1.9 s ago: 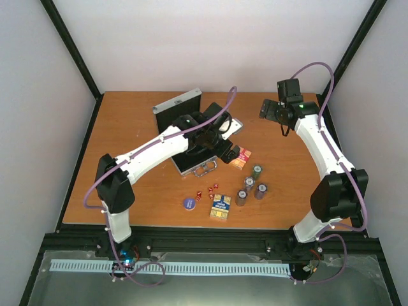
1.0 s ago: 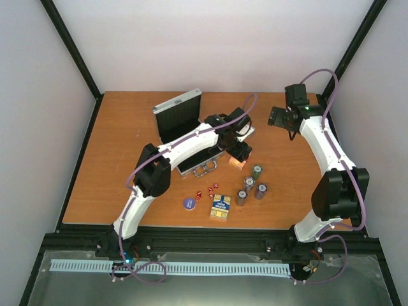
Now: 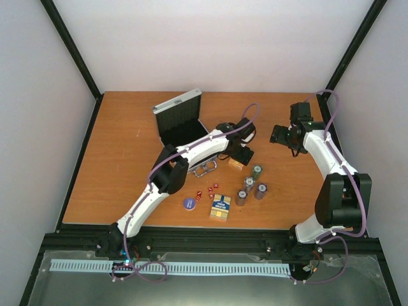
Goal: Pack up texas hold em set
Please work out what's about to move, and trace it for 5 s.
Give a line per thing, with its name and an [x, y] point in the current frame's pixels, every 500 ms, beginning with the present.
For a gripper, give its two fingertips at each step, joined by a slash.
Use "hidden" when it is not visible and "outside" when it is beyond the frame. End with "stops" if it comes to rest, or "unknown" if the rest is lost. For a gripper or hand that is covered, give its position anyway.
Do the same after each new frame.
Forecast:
red card deck: [240, 158] [239, 158] [238, 154] [224, 131] [205, 136] [186, 141] [185, 138] stops
robot's left gripper: [232, 154]/[248, 163] [233, 155]/[246, 162] [234, 149]/[246, 158] [209, 123]/[220, 135] [186, 136]/[195, 148] [179, 133]/[189, 144] [180, 127]/[190, 139] [177, 123]/[189, 138] [176, 122]/[190, 138] [181, 116]/[199, 127] [176, 124]/[196, 131]
robot's right gripper: [274, 138]/[297, 146] [273, 140]/[295, 148] [275, 139]/[297, 148] [275, 140]/[297, 149] [275, 139]/[297, 149] [277, 140]/[298, 150] [276, 143]/[297, 152] [275, 145]/[296, 154] [274, 146]/[295, 155] stops

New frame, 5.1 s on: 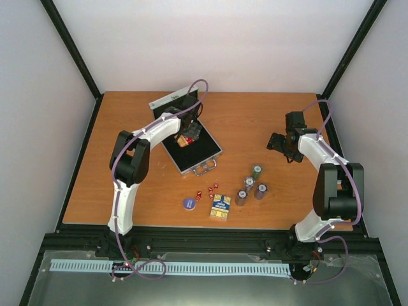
robot's left gripper: [173, 125]/[193, 133] [175, 129]/[196, 134] [174, 134]/[195, 136] [177, 136]/[198, 140] [193, 129]/[211, 136] [199, 126]/[216, 133] [193, 130]/[211, 138] [193, 130]/[211, 139] [194, 135]/[210, 144] [200, 145]/[215, 156] [202, 158]/[221, 168]

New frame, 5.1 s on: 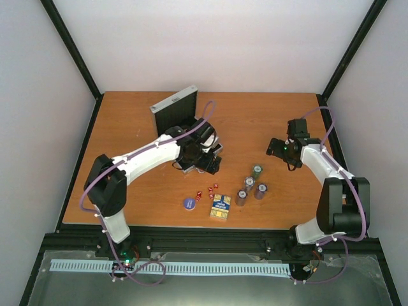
blue card deck: [221, 207] [221, 207] [221, 207] [221, 207] [221, 207] [221, 207] hidden hidden [203, 154] [203, 142] [199, 142]
robot's left gripper: [198, 162]/[219, 170] [201, 184]/[223, 194] [204, 190]/[226, 199] [216, 205]/[238, 217] [213, 203]/[236, 213] [211, 205]/[233, 214] [214, 207]/[230, 213] [209, 198]/[224, 208] [192, 143]/[205, 154] [192, 134]/[203, 145] [190, 139]/[199, 150]

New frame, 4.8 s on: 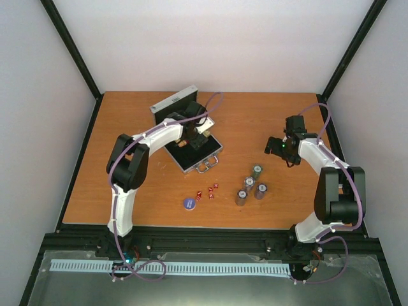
blue card deck: [200, 139] [196, 149] [196, 149] [194, 149] [194, 149] [195, 150] [196, 153] stops
robot's left gripper: [191, 132]/[201, 143] [188, 144]/[197, 155] [187, 142]/[200, 157] [191, 130]/[206, 145] [196, 130]/[211, 142] [197, 136]/[212, 146] [197, 144]/[212, 153] [195, 134]/[211, 143] [184, 139]/[202, 147] [177, 148]/[196, 156] [176, 150]/[195, 158]
robot's right gripper: [267, 150]/[288, 158] [267, 153]/[287, 162] [266, 153]/[287, 162] [266, 155]/[286, 163] [265, 156]/[285, 164] [265, 156]/[285, 164] [265, 156]/[285, 164] [264, 155]/[284, 162] [254, 156]/[273, 160] [249, 166]/[265, 169] [254, 170]/[262, 171]

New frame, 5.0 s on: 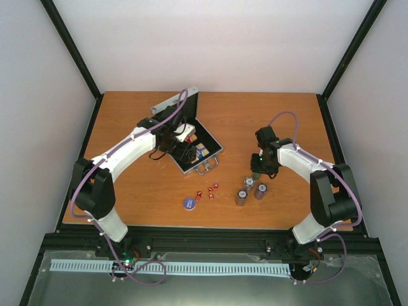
green chip stack: [256, 172] [237, 134] [204, 131] [197, 121] [196, 124] [199, 131] stops
gray chip stack: [249, 185] [249, 185] [249, 185] [249, 185] [249, 185] [249, 185] [249, 185] [249, 185] [248, 185] [240, 165] [217, 142]
robot's left gripper: [176, 150]/[195, 158] [172, 152]/[191, 161] [165, 158]/[185, 168] [164, 162]/[184, 172] stops
robot's right gripper: [254, 170]/[262, 171] [234, 132]/[241, 134] [203, 128]/[209, 130] [196, 118]/[202, 120] [194, 118]/[201, 120] [195, 121]/[207, 125] [206, 121]/[225, 124] [236, 175]/[255, 174] [242, 184]/[255, 184] [241, 172]/[249, 172] [214, 139]/[221, 141]

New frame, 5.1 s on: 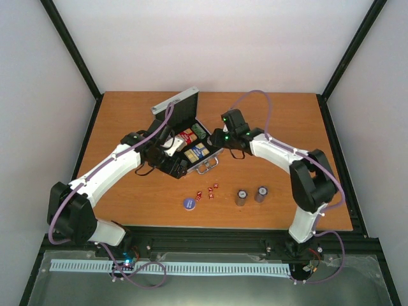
brown chip stack: [242, 198] [242, 198] [242, 198] [242, 198] [242, 198] [242, 198] [240, 195] [236, 189] [199, 157] [170, 134] [167, 136]
robot's left gripper: [166, 164]/[186, 173] [166, 164]/[186, 172] [167, 164]/[186, 173] [167, 165]/[187, 174] [168, 166]/[187, 174] [166, 170]/[187, 174] [162, 177]/[184, 179] [158, 178]/[181, 179] [148, 167]/[172, 168] [142, 163]/[167, 162] [142, 162]/[167, 162]
robot's right gripper: [211, 138]/[218, 140] [207, 135]/[214, 136] [203, 132]/[210, 133] [201, 132]/[214, 134] [205, 134]/[226, 135] [227, 185]/[247, 179] [234, 198]/[251, 193] [237, 197]/[245, 194] [196, 150]/[205, 151] [168, 131]/[175, 132] [165, 134]/[172, 135]

